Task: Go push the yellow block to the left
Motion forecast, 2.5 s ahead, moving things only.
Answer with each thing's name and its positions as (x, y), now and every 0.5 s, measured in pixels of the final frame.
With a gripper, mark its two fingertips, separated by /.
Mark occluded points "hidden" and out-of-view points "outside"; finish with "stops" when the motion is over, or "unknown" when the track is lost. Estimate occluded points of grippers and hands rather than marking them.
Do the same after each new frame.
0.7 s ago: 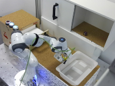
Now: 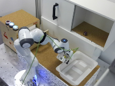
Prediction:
gripper: (67, 57)/(67, 57) (66, 57)/(66, 57) (65, 56)/(65, 56) (62, 55)/(62, 55) (59, 53)/(59, 53) (59, 52)/(59, 52)

